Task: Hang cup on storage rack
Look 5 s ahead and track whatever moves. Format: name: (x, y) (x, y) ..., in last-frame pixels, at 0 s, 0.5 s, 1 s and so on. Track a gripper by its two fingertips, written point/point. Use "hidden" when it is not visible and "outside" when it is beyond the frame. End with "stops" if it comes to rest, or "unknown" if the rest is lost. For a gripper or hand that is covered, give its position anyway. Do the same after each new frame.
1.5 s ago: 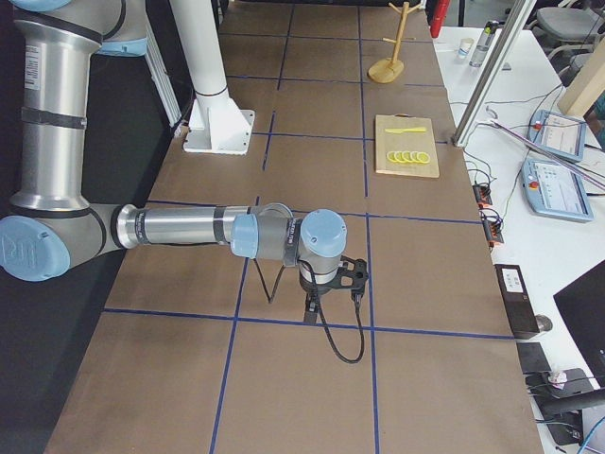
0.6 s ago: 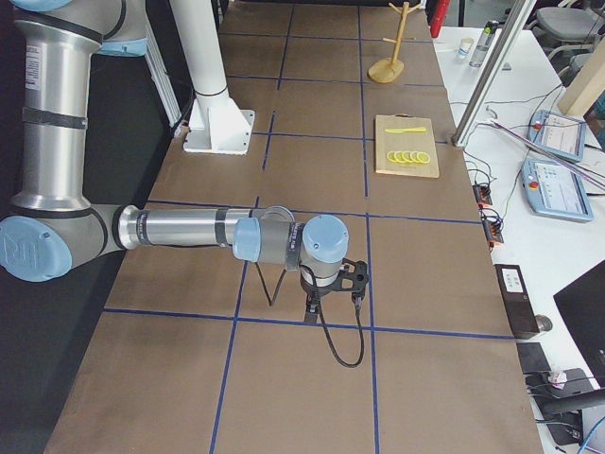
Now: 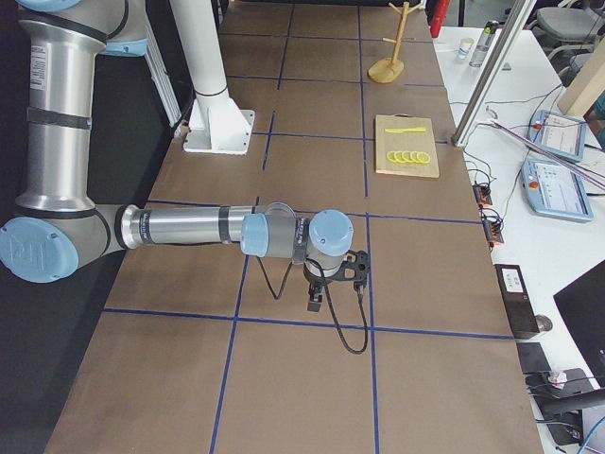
blue cup with yellow interior: hidden hidden (313, 253) (314, 251) (315, 250) (316, 248) (319, 199) (322, 148) (327, 130) stops
robot's right gripper: (317, 270)/(313, 302) (321, 252)/(321, 282) (321, 240)/(319, 267) (316, 244)/(314, 270) (314, 255)/(313, 271) (316, 253)/(316, 254) (324, 199)/(323, 200) (322, 145)/(321, 146) (323, 128)/(323, 129) stops

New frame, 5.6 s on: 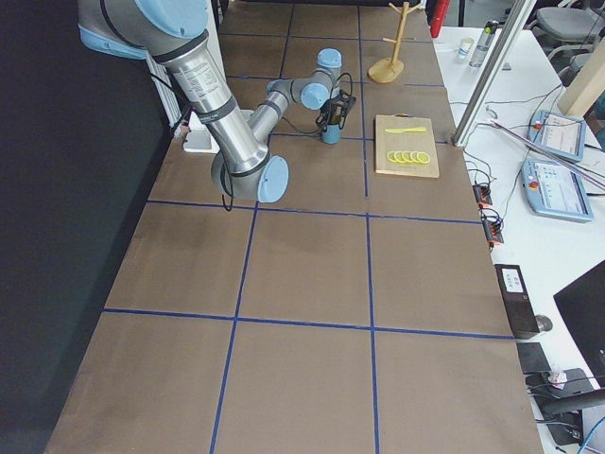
robot's left gripper: outside outside (339, 5)/(329, 11) (342, 17)/(329, 24) (339, 34)/(325, 41) (335, 67)/(320, 75) (338, 88)/(323, 95) (337, 97)/(321, 104) (333, 107)/(318, 114) (327, 114)/(313, 120) (324, 118)/(311, 123)
robot's right gripper: (327, 128)/(325, 131) (340, 107)/(328, 123) (351, 117)/(336, 135) (357, 135)/(343, 155) (359, 147)/(345, 167) (360, 166)/(347, 188) (355, 186)/(345, 209) (349, 198)/(340, 223) (348, 207)/(339, 232) (340, 221)/(335, 248) (339, 223)/(334, 249)

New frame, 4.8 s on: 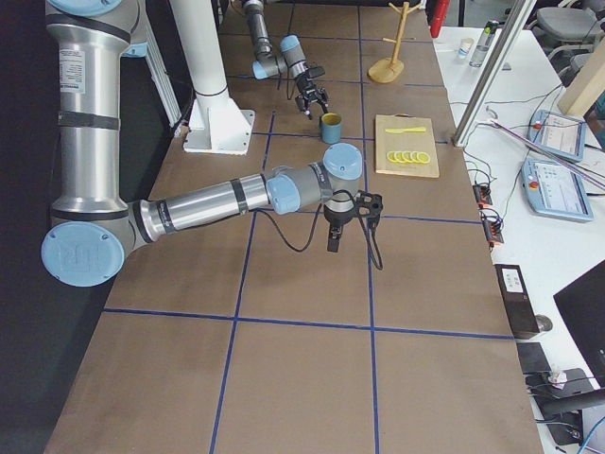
blue cup with yellow interior: (331, 129) (331, 129) (331, 129) (331, 129) (331, 129) (331, 129) (334, 123) (341, 114) (355, 100) (368, 84) (381, 67)
robot's left gripper: (326, 115)/(312, 121) (322, 119)/(310, 125) (324, 121)/(313, 126) (325, 122)/(315, 127) (325, 122)/(316, 127) (324, 124)/(318, 127) (323, 124)/(320, 126) (329, 114)/(326, 116) (342, 102)/(340, 103) (354, 90)/(353, 90) (368, 72)/(368, 71)
robot's right gripper: (339, 223)/(334, 249) (340, 223)/(335, 249) (340, 224)/(335, 250) (340, 224)/(335, 250) (340, 224)/(335, 250) (340, 223)/(335, 250) (340, 223)/(335, 250) (341, 226)/(336, 253) (340, 232)/(334, 259) (336, 241)/(331, 269) (334, 247)/(328, 277)

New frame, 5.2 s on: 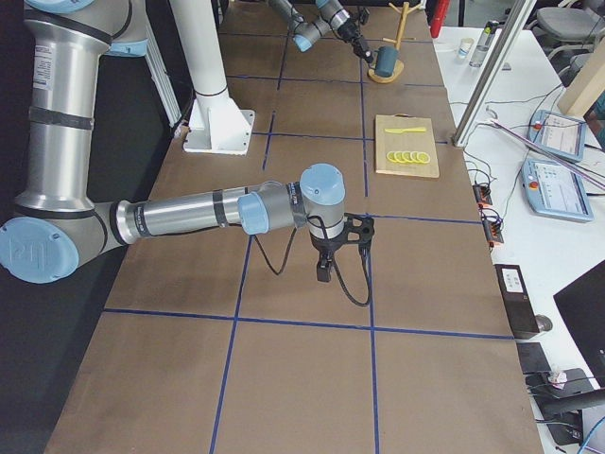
blue cup with yellow interior: (386, 61) (393, 45) (397, 38) (401, 33) (405, 27) stops
robot's left gripper: (371, 66)/(371, 64) (379, 49)/(381, 46) (388, 34)/(390, 30) (393, 27)/(395, 22) stops

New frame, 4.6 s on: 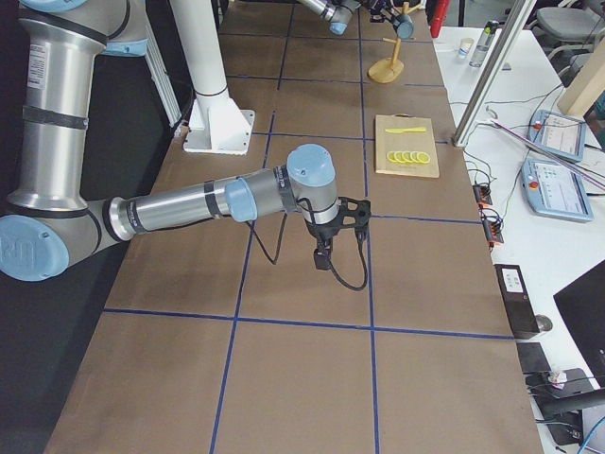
robot's left gripper: (393, 25)/(396, 21) (393, 24)/(396, 20) (392, 24)/(397, 17) (386, 28)/(398, 10) (381, 25)/(392, 8) (374, 26)/(381, 13) (380, 20)/(382, 17) (383, 13)/(382, 18) (377, 6)/(376, 13) (369, 3)/(369, 8) (356, 2)/(356, 7)
robot's right gripper: (334, 236)/(328, 266) (334, 236)/(328, 266) (334, 235)/(328, 266) (334, 233)/(328, 264) (334, 233)/(328, 263) (334, 234)/(328, 264) (335, 236)/(329, 267) (336, 243)/(330, 274) (339, 258)/(335, 289) (334, 272)/(332, 303) (328, 277)/(327, 309)

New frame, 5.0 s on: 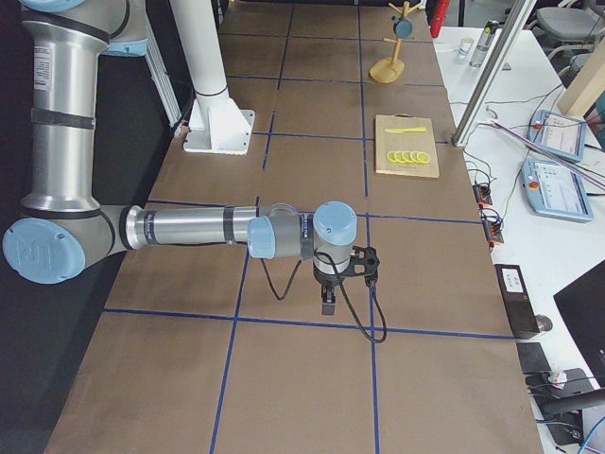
robot's left gripper: (356, 1)/(356, 6) outside outside outside outside outside outside outside stops
robot's right gripper: (328, 277)/(327, 309) (327, 278)/(327, 310) (327, 280)/(326, 311) (327, 281)/(327, 313) (326, 285)/(326, 317) (324, 288)/(326, 320) (324, 288)/(325, 320) (325, 286)/(326, 318) (324, 280)/(325, 313) (323, 286)/(324, 319) (319, 289)/(320, 321)

